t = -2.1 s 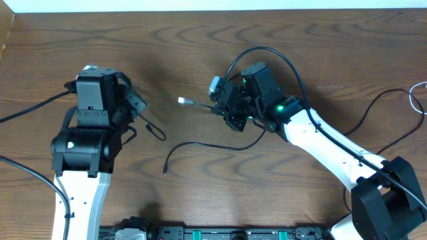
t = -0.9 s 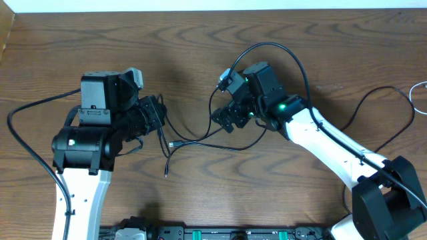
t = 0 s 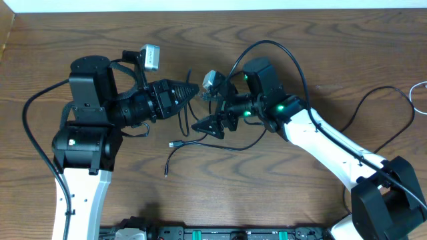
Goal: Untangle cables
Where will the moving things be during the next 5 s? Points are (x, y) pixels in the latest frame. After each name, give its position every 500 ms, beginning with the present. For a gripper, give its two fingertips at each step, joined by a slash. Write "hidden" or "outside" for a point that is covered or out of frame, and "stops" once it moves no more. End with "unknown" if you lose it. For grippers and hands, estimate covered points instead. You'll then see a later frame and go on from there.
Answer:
long black cable: (327, 130) (330, 130) (354, 130) (359, 132) (384, 139) (395, 144) (392, 139) (392, 138) (392, 137) (392, 136) (392, 131)
robot's left gripper: (197, 87)/(198, 87) (202, 83)/(203, 83) (186, 87)/(203, 84) (175, 102)/(197, 97) (162, 113)/(187, 107) (162, 113)/(186, 107) (162, 114)/(186, 108) (161, 114)/(187, 112) stops
robot's right gripper: (193, 126)/(202, 99) (191, 119)/(191, 119) (227, 91)/(227, 91) (313, 60)/(313, 60) (359, 107)/(359, 107) (384, 139)/(384, 139) (377, 133)/(389, 148) (381, 147)/(401, 169) (383, 162)/(403, 185) (378, 164)/(398, 187) (387, 144)/(407, 163)

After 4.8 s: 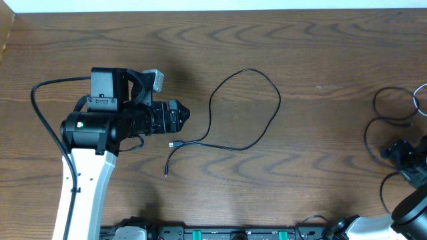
long black cable: (392, 135) (392, 126) (391, 117) (391, 111) (394, 117) stops
robot's left gripper: (163, 113)/(189, 113) (163, 113)/(189, 113) (163, 113)/(189, 113) (164, 123)/(188, 129) (165, 129)/(186, 138) (170, 125)/(192, 139) (187, 125)/(202, 150) (195, 129)/(207, 155) (196, 137)/(204, 155) (200, 146)/(200, 147) (201, 146)/(201, 146)
robot's right gripper: (387, 155)/(408, 176) (374, 126)/(398, 140) (362, 114)/(389, 127) (361, 113)/(391, 123) (347, 113)/(373, 121) (340, 112)/(366, 119) stops

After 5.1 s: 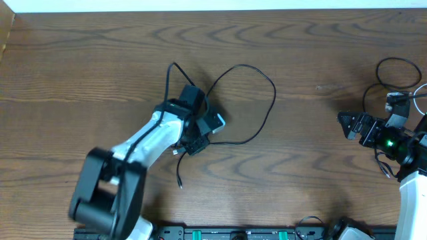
shorter black USB cable: (224, 120) (224, 119) (228, 119) (237, 126) (241, 133) (243, 137) (244, 140) (242, 142) (254, 129) (322, 95) (378, 88)
robot's left gripper: (201, 143)/(202, 144) (200, 114)/(201, 116) (217, 105)/(218, 107) (228, 114)/(229, 116) (232, 129)/(233, 131) (229, 125)/(230, 127) (233, 131)/(233, 133) (234, 135)/(234, 137) (206, 115)/(226, 141) (204, 117)/(225, 142) (202, 124)/(223, 149)
robot's right gripper: (340, 114)/(365, 121) (341, 109)/(359, 123) (330, 106)/(340, 117) (285, 104)/(303, 106) (258, 102)/(282, 98) (257, 102)/(280, 95) (269, 101)/(295, 94) (283, 100)/(283, 100) (290, 90)/(290, 90) (359, 52)/(359, 52) outside

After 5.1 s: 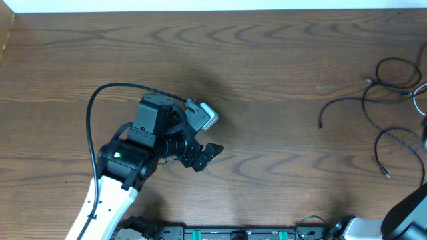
shorter black USB cable: (384, 90) (380, 96) (370, 98) (361, 99) (354, 101) (351, 100) stops
robot's right gripper: outside outside (424, 68)/outside (400, 80)/outside (387, 82)/(412, 95) (374, 100)/(394, 119) (359, 103)/(373, 124) (339, 107)/(357, 126) (288, 101)/(310, 114) (267, 115)/(293, 126) (265, 125)/(286, 136)

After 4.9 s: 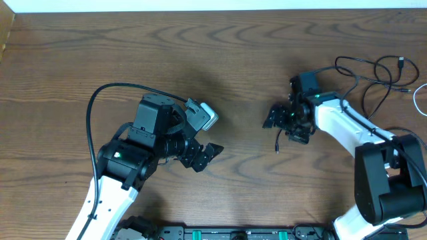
shorter black USB cable: (350, 99) (350, 99) (350, 99) (363, 80) (376, 62) (397, 45) (404, 41) (406, 47) stops
robot's right gripper: (265, 124)/(288, 136) (270, 128)/(287, 136) (273, 134)/(283, 137) (277, 135)/(277, 135) (307, 78)/(307, 78) outside outside (421, 79)/outside (392, 79)/(416, 101) (325, 77)/(353, 90) (254, 98)/(283, 97)

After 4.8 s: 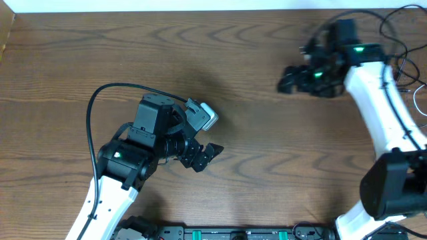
robot's left gripper: (202, 125)/(222, 149) (202, 125)/(222, 149) (202, 125)/(223, 149) (202, 125)/(223, 149) (202, 125)/(222, 149) (194, 122)/(217, 146) (180, 117)/(206, 140) (157, 114)/(191, 132) (138, 124)/(173, 135) (121, 135)/(155, 136) (118, 136)/(152, 135)
robot's right gripper: (277, 88)/(305, 92) (237, 109)/(265, 104) (233, 112)/(261, 106) stops

